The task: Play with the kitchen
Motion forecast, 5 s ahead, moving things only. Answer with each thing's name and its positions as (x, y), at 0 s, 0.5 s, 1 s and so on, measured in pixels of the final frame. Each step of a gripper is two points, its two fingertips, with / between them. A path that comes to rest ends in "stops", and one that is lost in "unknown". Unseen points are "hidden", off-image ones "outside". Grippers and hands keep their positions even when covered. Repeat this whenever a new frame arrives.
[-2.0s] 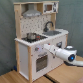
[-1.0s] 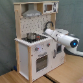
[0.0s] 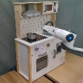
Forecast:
gripper: (45, 27)/(50, 31) (41, 27)/(47, 30) (39, 26)/(45, 30) (38, 26)/(43, 31) (37, 26)/(42, 31) (36, 27)/(42, 33) (36, 28)/(41, 34) (35, 28)/(40, 34) (34, 29)/(39, 34) (34, 30)/(38, 36) (33, 31)/(37, 36)

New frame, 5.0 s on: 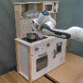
small steel pot: (32, 36) (32, 36) (32, 36) (32, 36) (32, 36) (32, 36) (32, 36) (32, 35) (34, 34) (36, 34) (40, 33)
gripper: (33, 31)/(37, 36) (33, 31)/(37, 36) (32, 34)/(36, 38) (33, 34)/(37, 38) (33, 35)/(37, 39) (32, 36)/(37, 39) (34, 37)/(34, 37) (35, 37)/(35, 37) (38, 36)/(38, 36) (41, 35)/(41, 35) (44, 34)/(44, 34)

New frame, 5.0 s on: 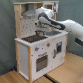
small steel pot: (40, 33) (42, 34) (44, 34) (45, 34) (46, 34) (47, 34) (48, 35) (49, 34) (49, 33) (50, 32) (52, 31)
gripper: (44, 34)/(44, 34) (46, 34)/(46, 34) (48, 34)/(48, 34) (49, 34)/(49, 34) (50, 35)/(50, 35) (51, 35)/(51, 35) (52, 36)/(52, 36) (53, 36)/(53, 36) (54, 35)/(54, 35) (54, 33)/(54, 33) (56, 33)/(56, 33)

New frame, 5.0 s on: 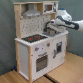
small steel pot: (52, 31) (52, 31) (51, 31) (51, 33) (51, 34) stops
gripper: (56, 33)/(56, 33) (56, 33)/(56, 33) (55, 33)/(55, 33) (54, 34)/(54, 34) (54, 35)/(54, 35) (51, 34)/(56, 36) (50, 33)/(54, 35) (49, 31)/(53, 33) (47, 29)/(52, 31) (46, 29)/(52, 31) (46, 28)/(53, 30)

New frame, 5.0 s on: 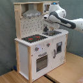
gripper: (46, 28)/(53, 30) (45, 26)/(51, 30) (44, 25)/(50, 29) (44, 25)/(50, 28) (45, 24)/(51, 28) (46, 24)/(52, 27) (47, 24)/(53, 27) (48, 24)/(54, 26) (47, 25)/(53, 27) (46, 27)/(52, 29) (45, 30)/(51, 31)

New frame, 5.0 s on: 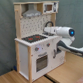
gripper: (45, 30)/(51, 31) (45, 32)/(50, 33) (44, 36)/(49, 35) (44, 40)/(48, 39) (45, 41)/(49, 40) (46, 44)/(50, 42) (47, 47)/(50, 45) (46, 46)/(50, 44) (45, 46)/(50, 44) (47, 45)/(47, 45) (48, 45)/(48, 45)

